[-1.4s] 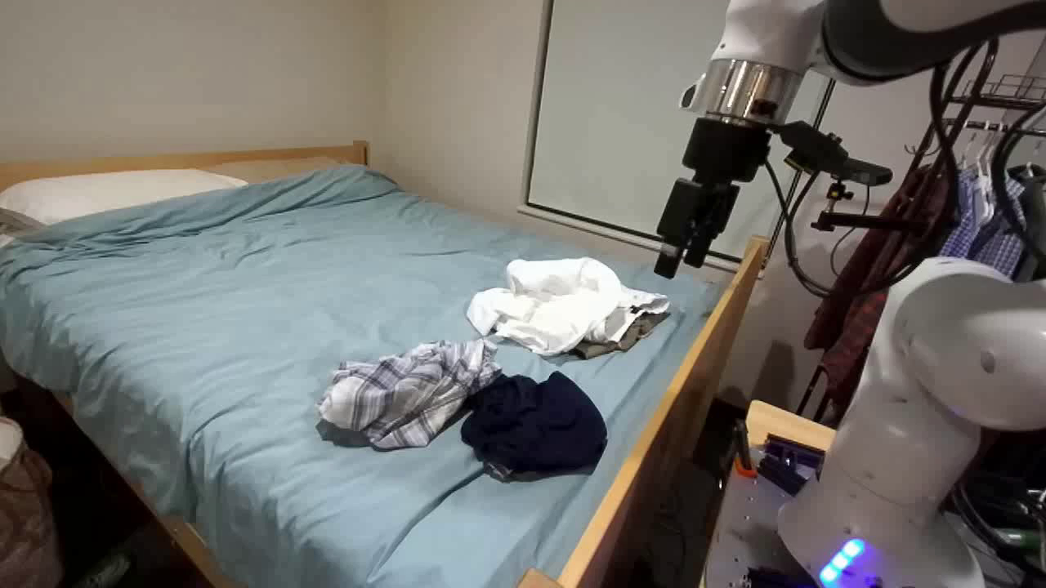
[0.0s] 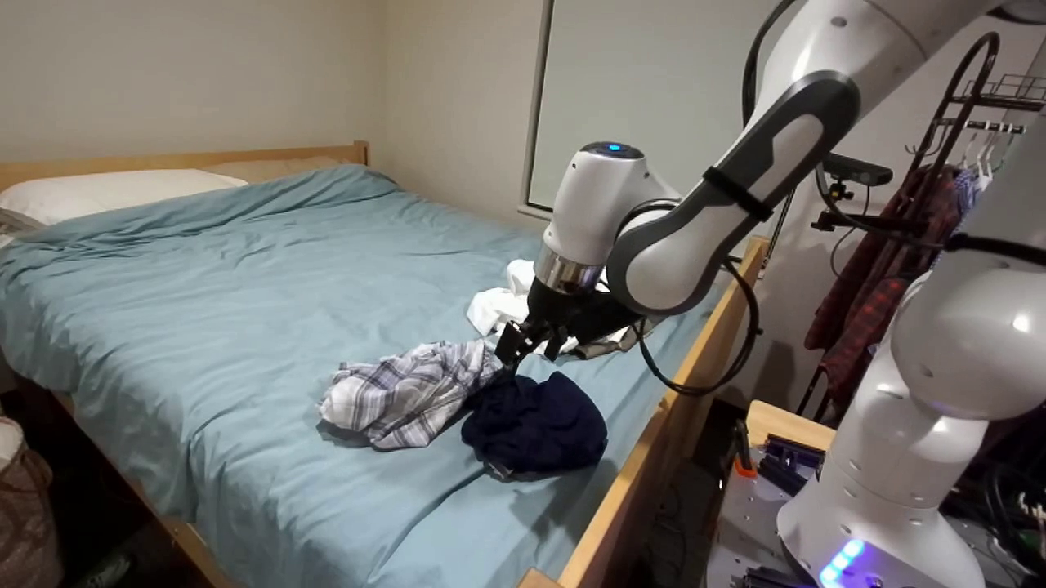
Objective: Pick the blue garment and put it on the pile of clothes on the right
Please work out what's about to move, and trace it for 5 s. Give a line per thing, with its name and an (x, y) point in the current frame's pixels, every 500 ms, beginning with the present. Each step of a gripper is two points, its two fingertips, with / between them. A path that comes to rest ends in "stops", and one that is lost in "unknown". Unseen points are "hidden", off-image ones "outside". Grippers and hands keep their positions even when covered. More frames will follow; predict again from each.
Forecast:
dark blue garment: (534, 425) (534, 425) (534, 425) (535, 425) (535, 426) (536, 428) (531, 427) (515, 407) (507, 355) (512, 287) (526, 243)
gripper: (547, 358)/(508, 376) (554, 340)/(513, 358) (540, 339)/(502, 364) (519, 379)/(488, 404) (548, 367)/(525, 390) (552, 400)/(532, 420) (541, 412)/(530, 420) (507, 385)/(502, 386) (499, 294)/(495, 293) (509, 202)/(505, 200) (538, 208)/(535, 206)

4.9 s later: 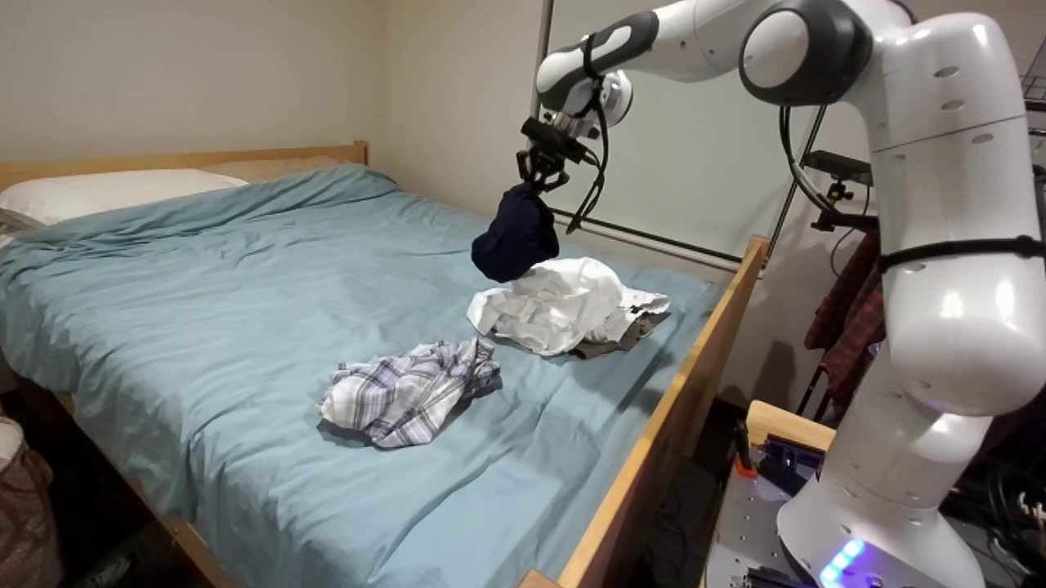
dark blue garment: (517, 237) (528, 248) (541, 244) (594, 243) (626, 242) (598, 249) (590, 271) stops
gripper: (530, 201)/(526, 199) (538, 210)/(534, 208) (543, 218)/(539, 216) (621, 212)/(618, 210) (637, 218)/(634, 216) (611, 204)/(606, 200) (620, 215)/(602, 202) (631, 205)/(604, 186) (630, 204)/(602, 187) (666, 210)/(635, 196) (710, 212)/(681, 197)

